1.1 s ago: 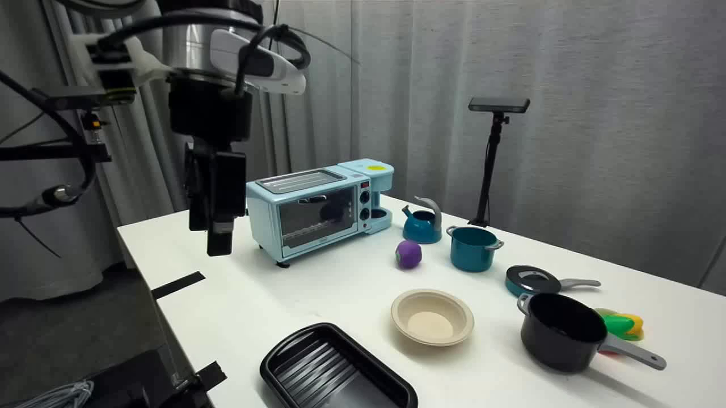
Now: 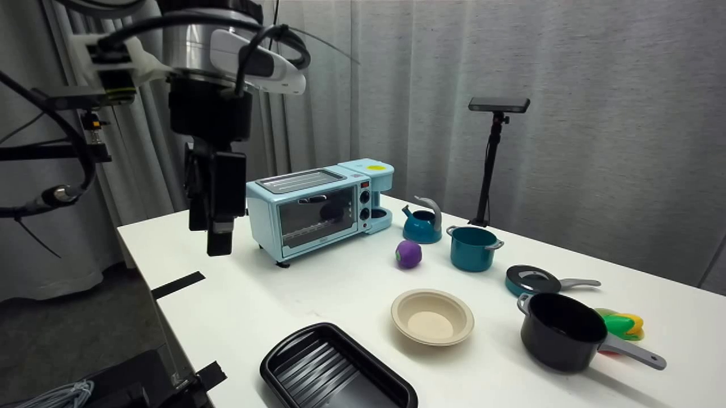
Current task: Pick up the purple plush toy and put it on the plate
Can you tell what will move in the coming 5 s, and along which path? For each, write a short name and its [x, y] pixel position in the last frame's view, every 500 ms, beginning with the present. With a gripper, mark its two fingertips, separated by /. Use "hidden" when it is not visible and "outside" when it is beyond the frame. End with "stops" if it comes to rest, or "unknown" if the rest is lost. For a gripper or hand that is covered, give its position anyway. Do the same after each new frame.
gripper: [220, 253]/[201, 231] [220, 253]/[201, 231] [240, 238]/[219, 219] [320, 199]/[291, 186] [381, 189]/[353, 179] [396, 197]/[373, 186] [407, 218]/[389, 207] [413, 240]/[397, 230] [419, 248]/[402, 239] [417, 253]/[403, 244] [416, 248]/[410, 244]

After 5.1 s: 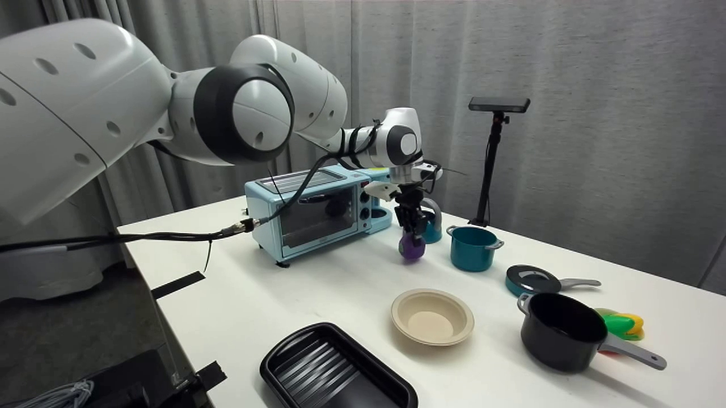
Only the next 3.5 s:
purple plush toy: [412, 246] [423, 216] [442, 214] [453, 246] [446, 278] [433, 294] [422, 307] [420, 311]
gripper: [417, 246]/[412, 243] [429, 212]/[425, 210] [448, 204]/[443, 202] [463, 246]/[458, 242] [454, 280]/[448, 276] [438, 294]/[432, 290] [438, 300]/[421, 289] [439, 296]/[414, 280]

